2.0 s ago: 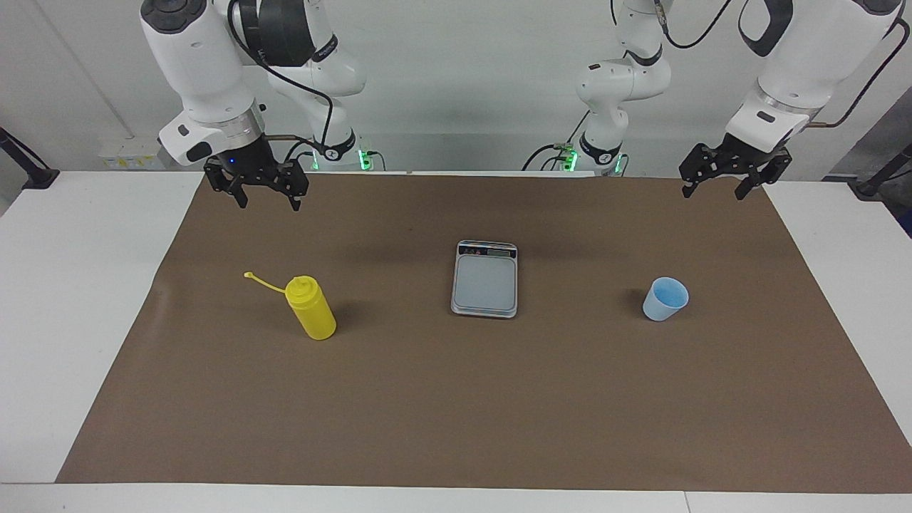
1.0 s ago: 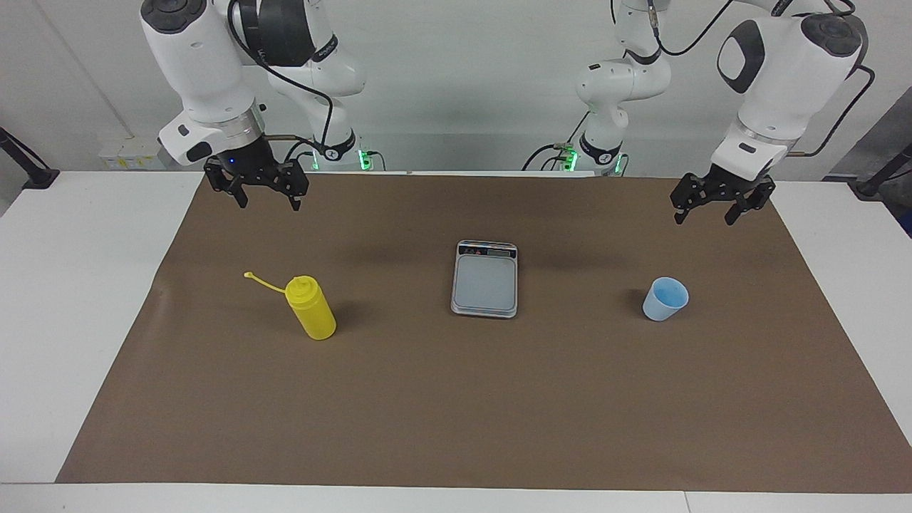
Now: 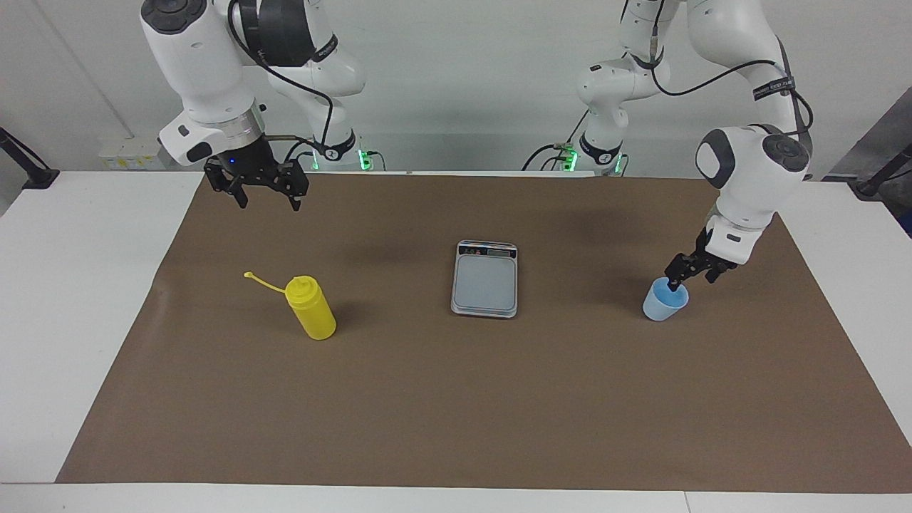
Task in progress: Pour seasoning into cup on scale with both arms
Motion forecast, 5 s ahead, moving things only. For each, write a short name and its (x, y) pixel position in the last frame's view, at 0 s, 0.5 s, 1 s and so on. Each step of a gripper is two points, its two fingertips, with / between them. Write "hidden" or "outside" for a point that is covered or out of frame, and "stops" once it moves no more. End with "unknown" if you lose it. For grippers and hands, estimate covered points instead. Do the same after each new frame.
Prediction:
blue plastic cup: (664, 299) (664, 299) (664, 299) (668, 298) (596, 278) (519, 256) (487, 265) stops
robot's left gripper: (676, 288)/(711, 279) (671, 298)/(704, 289) (670, 303)/(683, 300) (681, 300)/(683, 300) (609, 280)/(610, 280) (534, 261)/(535, 261) (501, 268)/(503, 268) (495, 273)/(497, 274) (506, 275)/(540, 274) (590, 261)/(635, 259) (673, 231)/(722, 231)

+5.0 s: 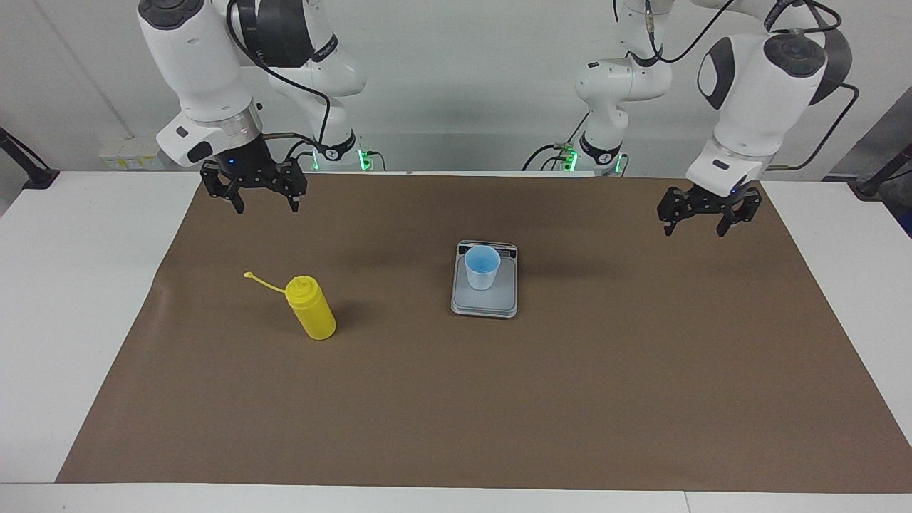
yellow squeeze bottle: (311, 308) (311, 308) (311, 308) (311, 308) (311, 308) (311, 308) (312, 308) (321, 315) (366, 311) (403, 301) (408, 292)
robot's left gripper: (673, 231)/(722, 231) (707, 203)/(759, 201) (703, 204)/(753, 204) stops
robot's right gripper: (242, 210)/(292, 208) (208, 231)/(257, 214) (208, 262)/(247, 233) (229, 302)/(258, 267) (280, 322)/(300, 286) (304, 332)/(325, 296) (308, 333)/(329, 297) (325, 335)/(339, 312) (370, 332)/(382, 312) (401, 322)/(411, 303) (404, 309)/(409, 292)

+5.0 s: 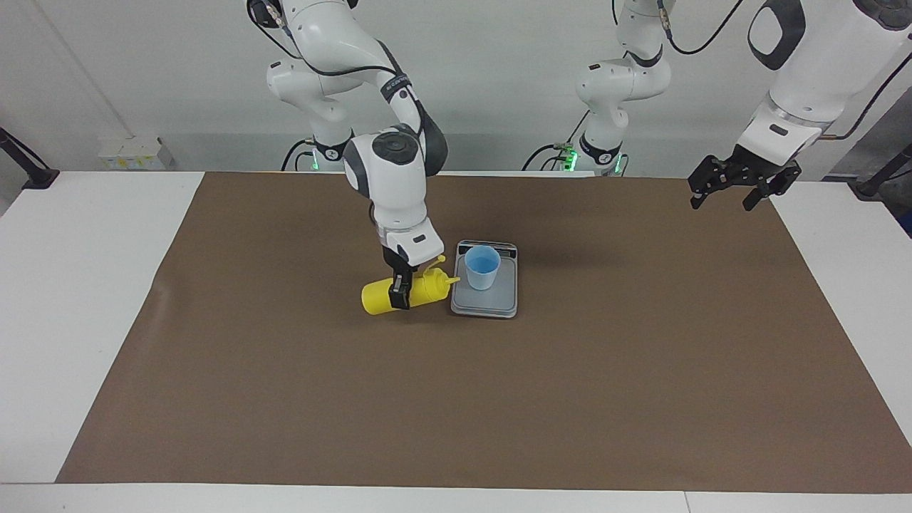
yellow squeeze bottle: (408, 292) (410, 278) (426, 265) (428, 266) (443, 259) (452, 255) (450, 255) (446, 255) (428, 255) (422, 255) (412, 252)
robot's right gripper: (404, 309)/(409, 292) (409, 296)/(409, 280) (429, 283)/(421, 271) (435, 282)/(419, 274) (459, 270)/(441, 264) (463, 271)/(443, 266) (462, 270)/(443, 265) (455, 271)/(437, 267) (432, 271)/(420, 265) (421, 272)/(415, 263) (407, 271)/(407, 260)

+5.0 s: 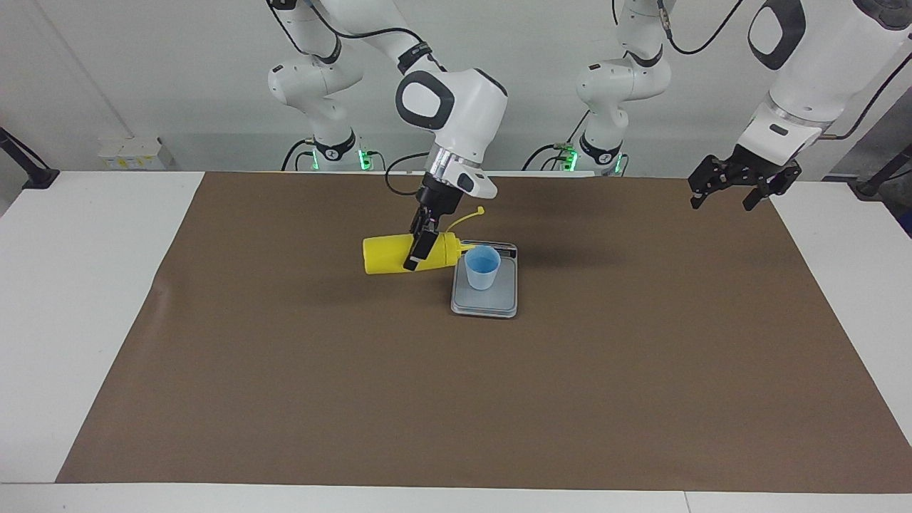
yellow squeeze bottle: (412, 252) (383, 254) (364, 266) (354, 282) (328, 290) (317, 295) (317, 300) stops
robot's right gripper: (407, 271)/(407, 260) (374, 271)/(386, 258) (356, 286)/(372, 270) (348, 303)/(365, 285) (326, 310)/(343, 292) (318, 315)/(334, 297) (324, 317)/(338, 302) (308, 322)/(337, 290) (297, 317)/(324, 286) (270, 306)/(291, 275) (235, 298)/(256, 268)

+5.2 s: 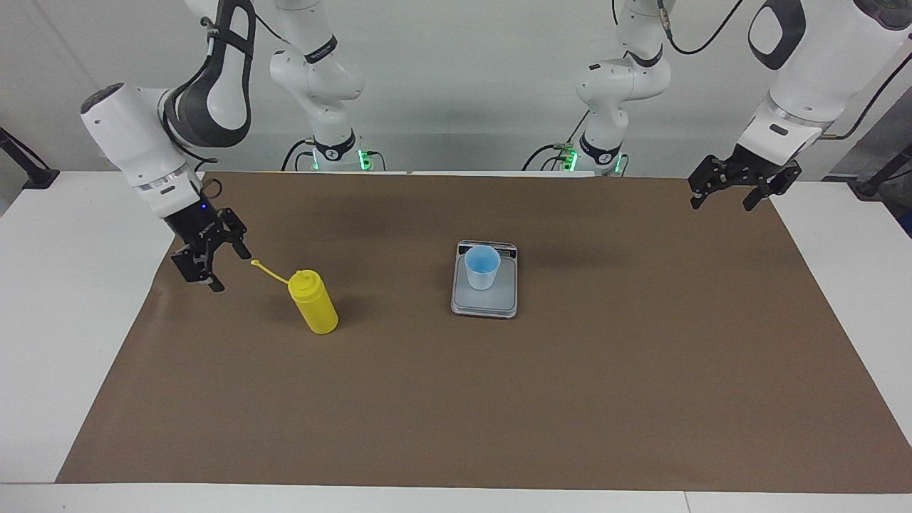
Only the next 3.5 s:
robot's right gripper: (221, 289)/(246, 260) (211, 275)/(245, 245) (250, 253)/(297, 229) (272, 220)/(326, 213) (267, 208)/(317, 213) (261, 208)/(309, 213) stops

